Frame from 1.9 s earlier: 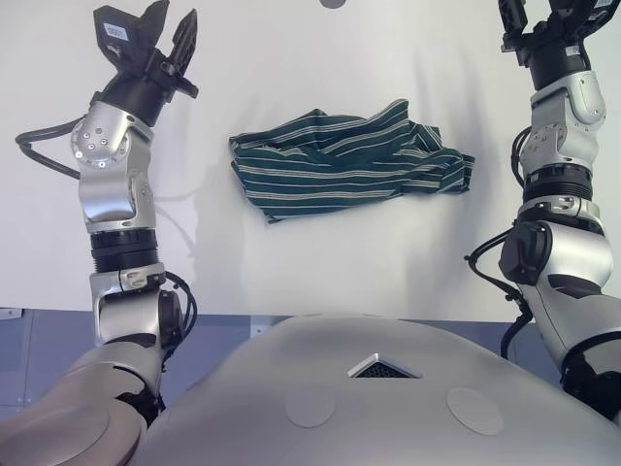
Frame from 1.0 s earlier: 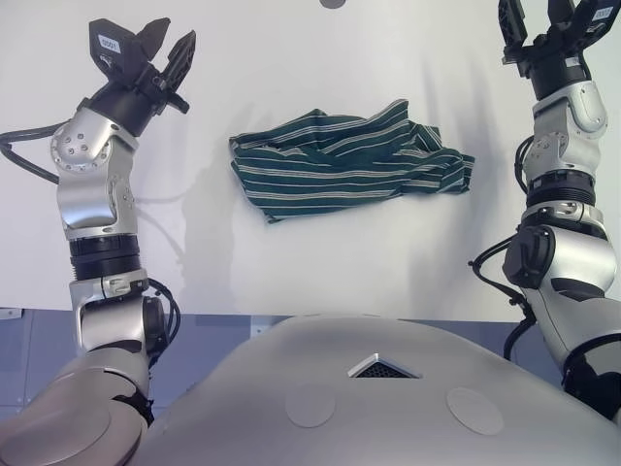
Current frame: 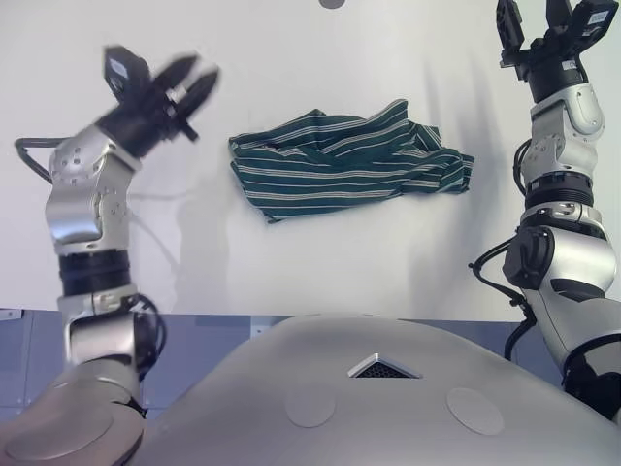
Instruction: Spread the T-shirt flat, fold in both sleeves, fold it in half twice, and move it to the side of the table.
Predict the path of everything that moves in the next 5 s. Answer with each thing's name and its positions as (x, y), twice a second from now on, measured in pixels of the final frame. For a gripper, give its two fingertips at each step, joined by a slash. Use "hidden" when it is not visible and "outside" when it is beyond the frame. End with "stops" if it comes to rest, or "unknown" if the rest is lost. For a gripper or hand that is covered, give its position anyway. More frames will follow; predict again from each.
green striped T-shirt: (345, 163) (348, 163) (348, 163) (347, 163) (346, 106) (337, 61) (327, 22) (324, 24) (335, 109) (343, 163) (343, 185)
left gripper: (197, 55)/(218, 70) (227, 114)/(237, 123) (244, 147)/(247, 152) (244, 146)/(247, 152) (199, 46)/(202, 54) outside outside outside outside (244, 200)/(245, 223) (288, 159)/(288, 189)
right gripper: (503, 0)/(552, 0) (467, 56)/(503, 41) (454, 137)/(468, 115) (445, 168)/(448, 158) (497, 78)/(499, 69) outside outside outside outside (455, 205)/(457, 186) (418, 104)/(420, 92)

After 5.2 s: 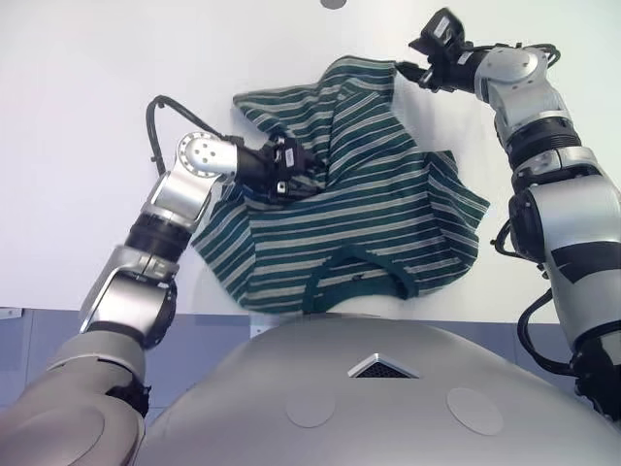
green striped T-shirt: (343, 197) (343, 204) (342, 197) (340, 190) (340, 184) (339, 184) (339, 181) (335, 176) (321, 155) (332, 143) (350, 132)
left gripper: (324, 163)/(323, 187) (321, 111)/(326, 145) (288, 71)/(300, 102) (255, 32)/(275, 60) (227, 19)/(248, 41) (213, 84)/(217, 86) (205, 42)/(211, 44) (249, 62)/(259, 74) (195, 23)/(217, 26) (135, 124)/(162, 132) (187, 161)/(202, 160)
right gripper: (395, 66)/(398, 63) (380, 63)/(391, 39) (385, 43)/(396, 25) (389, 24)/(401, 11) (391, 12)/(404, 3) (389, 33)/(402, 19) (394, 38)/(407, 26) (419, 28)/(437, 13) (392, 44)/(408, 21) (398, 62)/(415, 45) (523, 10)/(557, 7)

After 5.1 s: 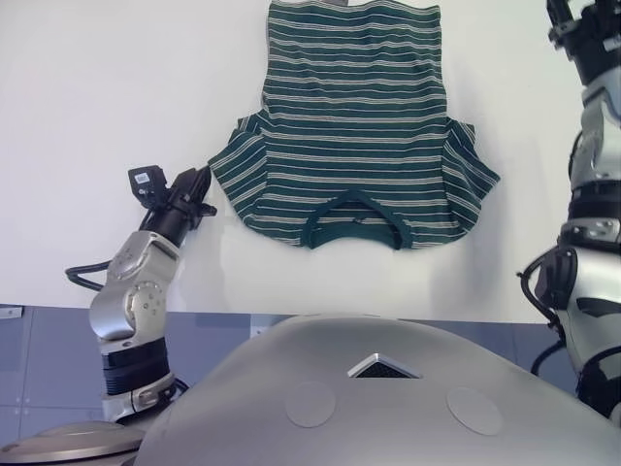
left gripper: (197, 168)/(210, 165) (212, 179)/(222, 176) (249, 178)/(257, 177) (286, 178)/(292, 179) (289, 185)/(302, 195) (261, 158)/(297, 193) (256, 156)/(294, 192) (251, 154)/(291, 191) (241, 158)/(276, 206) (240, 185)/(257, 242) (260, 218)/(261, 253)
right gripper: (548, 0)/(586, 0) (526, 61)/(551, 60) (504, 129)/(518, 126) (485, 182)/(490, 178) (477, 170)/(482, 166) (470, 162)/(475, 158) (447, 171)/(454, 166) (425, 179)/(433, 175) (416, 201)/(427, 188) (430, 234)/(440, 205) (439, 242)/(443, 215)

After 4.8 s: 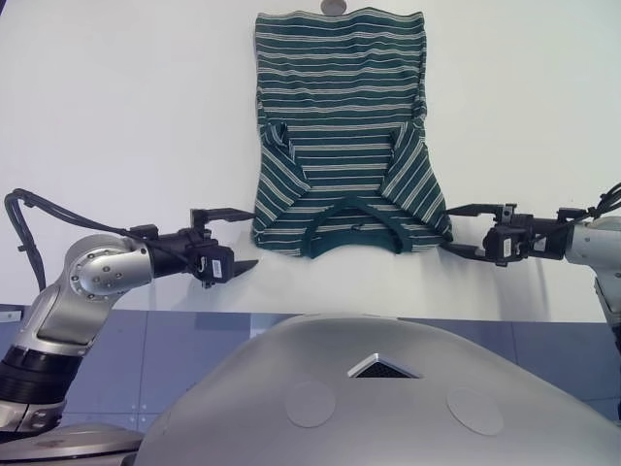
green striped T-shirt: (345, 132) (345, 132) (345, 145) (343, 181) (336, 159) (323, 150) (322, 140) (338, 129) (355, 118) stops
left gripper: (256, 215)/(258, 261) (266, 223)/(266, 240) (265, 234)/(265, 239) (245, 228)/(245, 236) (236, 116)/(239, 121) (175, 54)/(185, 53) (155, 21)/(171, 20) (195, 29)/(216, 40) (235, 38)/(261, 61) (262, 82)/(274, 109) (285, 135)/(278, 164)
right gripper: (440, 246)/(444, 212) (439, 238)/(440, 221) (449, 226)/(450, 219) (471, 176)/(471, 166) (411, 116)/(414, 105) (366, 160)/(371, 138) (349, 185)/(353, 156) (372, 182)/(373, 153) (395, 178)/(392, 149) (394, 191)/(390, 164) (386, 207)/(383, 183)

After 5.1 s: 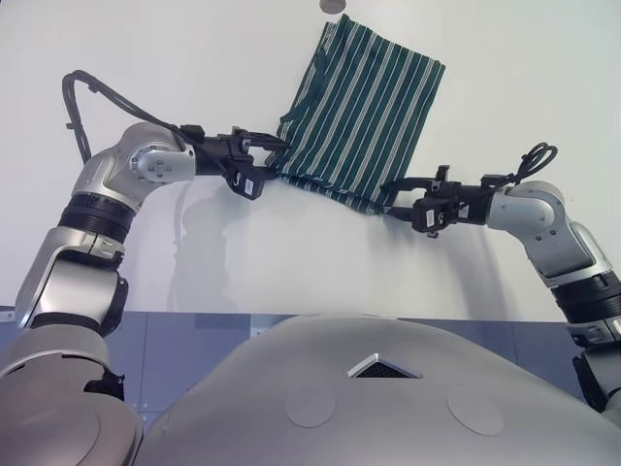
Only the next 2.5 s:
green striped T-shirt: (357, 116) (351, 120) (343, 193) (325, 197) (276, 157) (186, 95)
left gripper: (290, 146)/(279, 175) (282, 172)/(279, 182) (277, 223)/(279, 231) (266, 182)/(267, 188) (252, 77)/(266, 103) (190, 64)/(211, 87)
right gripper: (384, 211)/(381, 186) (386, 209)/(385, 199) (438, 205)/(438, 195) (399, 160)/(399, 153) (413, 120)/(426, 106) (429, 95)/(449, 83)

